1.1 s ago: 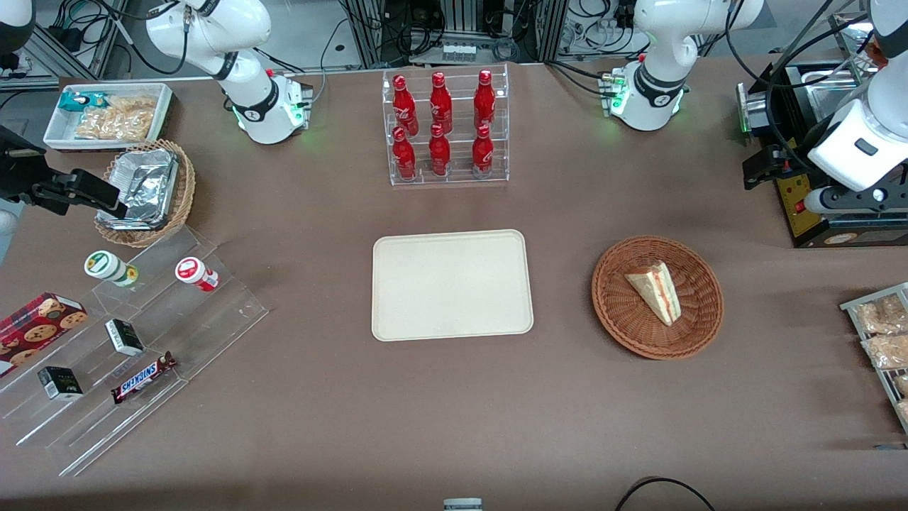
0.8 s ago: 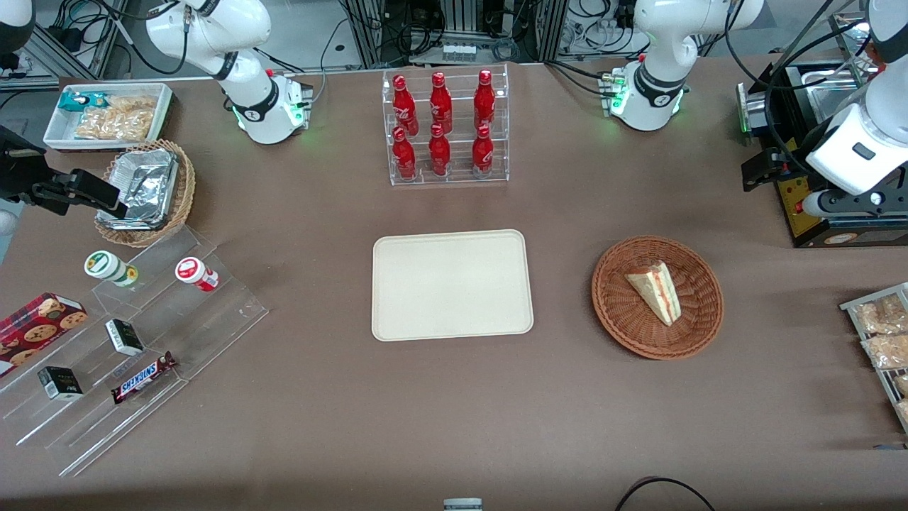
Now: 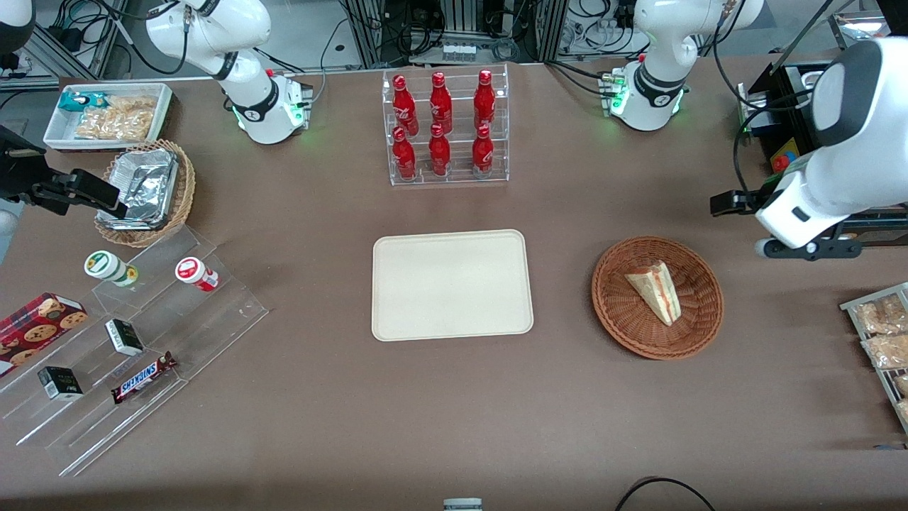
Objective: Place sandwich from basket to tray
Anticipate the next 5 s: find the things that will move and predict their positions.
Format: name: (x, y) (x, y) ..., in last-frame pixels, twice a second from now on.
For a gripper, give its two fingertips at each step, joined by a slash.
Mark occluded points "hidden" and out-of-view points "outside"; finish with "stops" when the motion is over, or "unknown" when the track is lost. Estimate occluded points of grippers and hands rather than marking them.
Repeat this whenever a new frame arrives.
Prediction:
triangular sandwich: (655, 291) (655, 291) (655, 291) (655, 291) (655, 291) (655, 291) (656, 293) (653, 288) (616, 282) (548, 280) (481, 279)
gripper: (716, 211)/(768, 211) (688, 231)/(734, 230) (658, 256)/(699, 246) (647, 279)/(677, 255) (645, 289)/(672, 261) (644, 290)/(670, 264) (645, 287)/(662, 270) (653, 281)/(659, 275) (615, 261)/(621, 259) (541, 260)/(547, 258) (478, 259)/(484, 257)

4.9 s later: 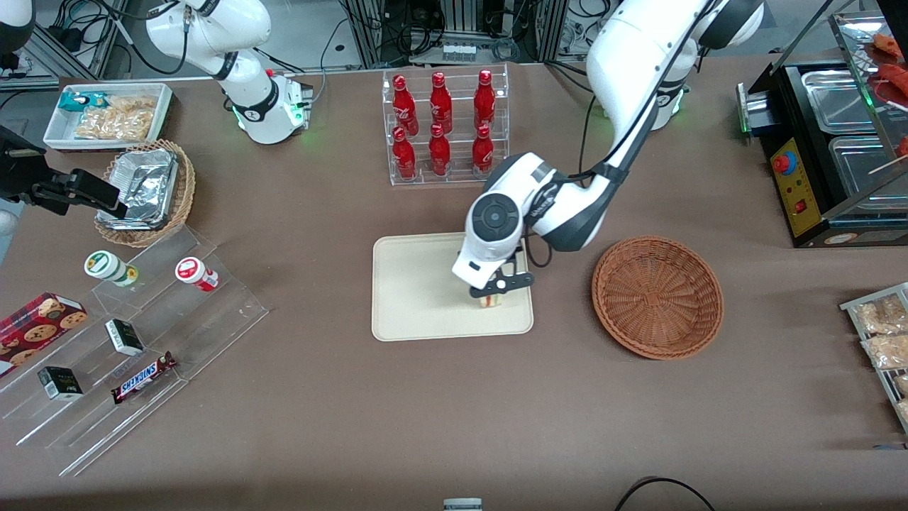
triangular sandwich: (488, 280) (456, 275) (451, 281) stops
gripper: (487, 260)/(493, 258) (453, 255)/(459, 254) (448, 265)/(454, 263) (441, 268)/(453, 265) (428, 264)/(466, 253) (471, 270)/(511, 256) (535, 269)/(578, 260) (576, 261)/(621, 254) (639, 235)/(689, 231) (692, 205)/(746, 206) (742, 193)/(799, 194)

